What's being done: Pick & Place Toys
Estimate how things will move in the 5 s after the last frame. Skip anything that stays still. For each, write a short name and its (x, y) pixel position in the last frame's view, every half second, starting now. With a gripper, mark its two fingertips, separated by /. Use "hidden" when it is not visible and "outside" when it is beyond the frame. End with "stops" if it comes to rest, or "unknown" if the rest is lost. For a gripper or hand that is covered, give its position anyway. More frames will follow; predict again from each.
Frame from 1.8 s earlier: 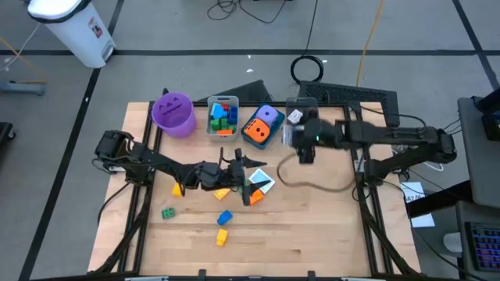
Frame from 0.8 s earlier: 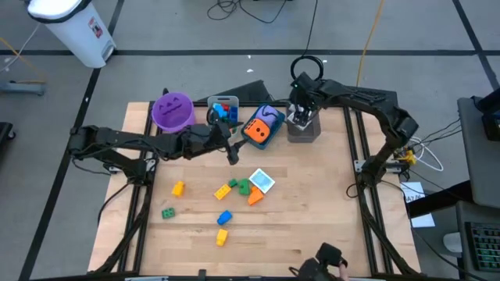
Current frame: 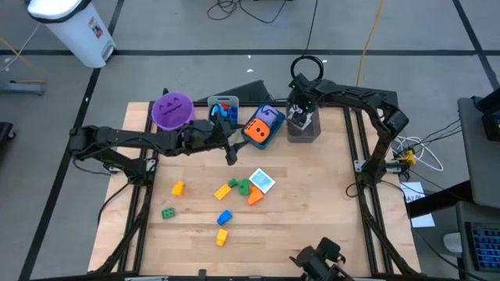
robot's left gripper: (245, 126)/(251, 140) (245, 126)/(251, 140) (245, 126)/(251, 140) (245, 126)/(251, 140) (245, 126)/(251, 140) (246, 125)/(251, 140) (248, 137)/(250, 153) (236, 167)/(237, 183) (230, 170)/(235, 184) (231, 174)/(237, 186) (233, 175)/(236, 183)
robot's right gripper: (298, 118)/(305, 107) (299, 116)/(306, 106) (299, 118)/(306, 108) (299, 121)/(306, 110) (297, 120)/(305, 108) (295, 114)/(303, 101) (273, 131)/(276, 118) (263, 185)/(263, 166) (274, 203)/(275, 183) (274, 203)/(275, 183) (272, 196)/(274, 176)

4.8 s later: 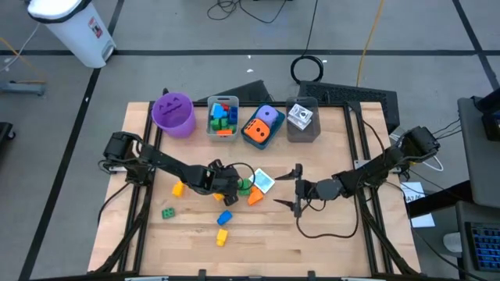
robot's left gripper: (232, 175)/(237, 186) (233, 162)/(235, 165) (226, 148)/(227, 150) (227, 159)/(230, 171) (228, 161)/(233, 174) (229, 162)/(233, 174) (228, 164)/(232, 174) (229, 165)/(231, 171) (231, 131)/(233, 139) (228, 116)/(231, 123) (230, 119)/(233, 126)
robot's right gripper: (273, 199)/(274, 179) (271, 189)/(274, 170) (269, 177)/(273, 159) (268, 179)/(270, 161) (268, 174)/(271, 157) stops

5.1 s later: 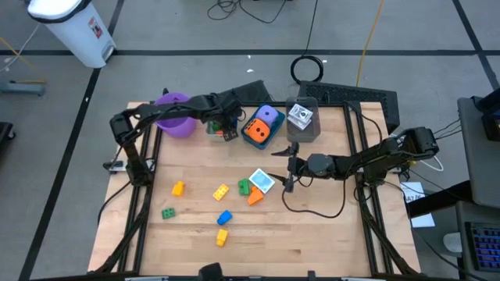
robot's left gripper: (230, 118)/(233, 125) (221, 116)/(225, 127) (204, 127)/(210, 138) (179, 159)/(187, 168) (169, 179)/(181, 184) (166, 191)/(179, 194) (167, 188)/(179, 192) (168, 186)/(180, 190) (170, 189)/(182, 193) (178, 190)/(186, 193) (182, 184)/(187, 185)
robot's right gripper: (268, 173)/(271, 155) (268, 172)/(271, 154) (268, 173)/(271, 154) (267, 172)/(271, 154) (268, 180)/(270, 163) (269, 189)/(269, 171) stops

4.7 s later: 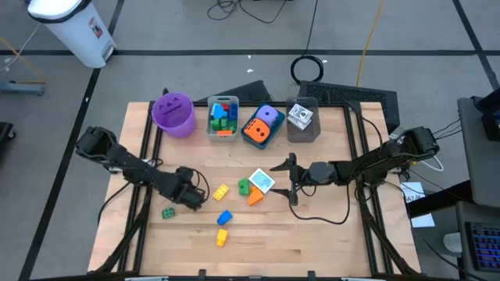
robot's left gripper: (180, 187)/(186, 190) (183, 182)/(187, 184) (180, 187)/(183, 189) (177, 177)/(180, 179) (177, 168)/(180, 171) (181, 165)/(184, 168) (183, 168)/(183, 168) (173, 165)/(179, 171) (178, 166)/(182, 179) (190, 174)/(182, 184) (193, 174)/(184, 182)

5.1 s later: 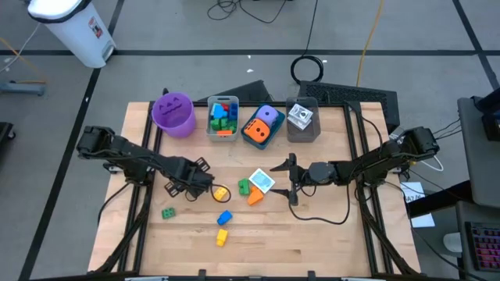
robot's left gripper: (194, 175)/(185, 182) (191, 172)/(183, 180) (193, 175)/(188, 179) (213, 148)/(210, 155) (230, 115)/(230, 122) (236, 111)/(236, 119) (234, 107)/(235, 119) (231, 106)/(235, 116) (245, 131)/(246, 141) (275, 145)/(275, 155) (263, 147)/(262, 155)
robot's right gripper: (269, 190)/(269, 171) (269, 190)/(270, 171) (269, 190)/(269, 171) (269, 189)/(269, 171) (269, 189)/(269, 171) (269, 189)/(269, 171) (270, 190)/(270, 172) (271, 193)/(271, 175) (269, 183)/(272, 165) (265, 180)/(269, 162) (265, 175)/(271, 159)

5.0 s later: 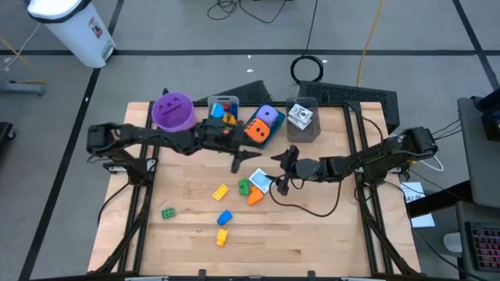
light blue card box: (262, 180) (263, 179) (264, 178) (268, 176) (286, 169) (293, 166) stops
robot's left gripper: (263, 147)/(262, 155) (235, 148)/(235, 156) (231, 145)/(231, 153) stops
robot's right gripper: (265, 175)/(271, 159) (254, 181)/(261, 166) (262, 179)/(269, 164) (275, 179)/(281, 165) (285, 168)/(293, 153) (284, 161)/(294, 149) (287, 162)/(297, 148) (286, 166)/(297, 151) (284, 172)/(295, 159) stops

